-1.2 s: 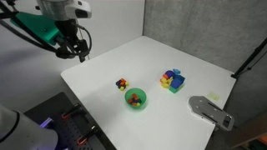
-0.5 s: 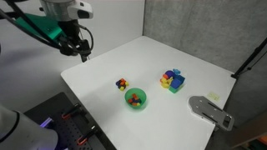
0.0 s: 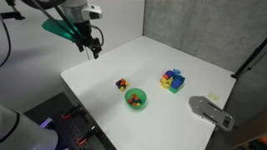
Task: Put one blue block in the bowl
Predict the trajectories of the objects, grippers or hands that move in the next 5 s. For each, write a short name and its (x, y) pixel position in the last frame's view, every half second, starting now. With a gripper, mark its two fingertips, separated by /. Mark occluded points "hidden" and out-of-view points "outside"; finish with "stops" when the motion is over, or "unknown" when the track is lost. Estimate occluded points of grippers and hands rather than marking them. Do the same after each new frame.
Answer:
gripper: (96, 59)/(83, 52) (106, 64)/(95, 58) (112, 70)/(101, 66) (114, 73)/(103, 69) (111, 80)/(101, 75) (112, 84)/(104, 78) (112, 87)/(104, 81) (113, 88)/(106, 82) (114, 88)/(107, 82) (116, 86)/(109, 81) (118, 86)/(110, 81)

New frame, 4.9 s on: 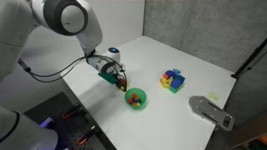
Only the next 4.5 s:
small blue block: hidden hidden (118, 83) (117, 83) (120, 80) (127, 79) (133, 92) (135, 100) stops
gripper: (117, 86)/(110, 81) (118, 86)/(111, 81) (119, 85)/(113, 81) (118, 85)/(115, 83) (121, 81)/(118, 80) (128, 81)/(126, 80) (135, 91)/(133, 89) (138, 96)/(130, 91) (134, 87)/(124, 81) (127, 74)/(116, 67)

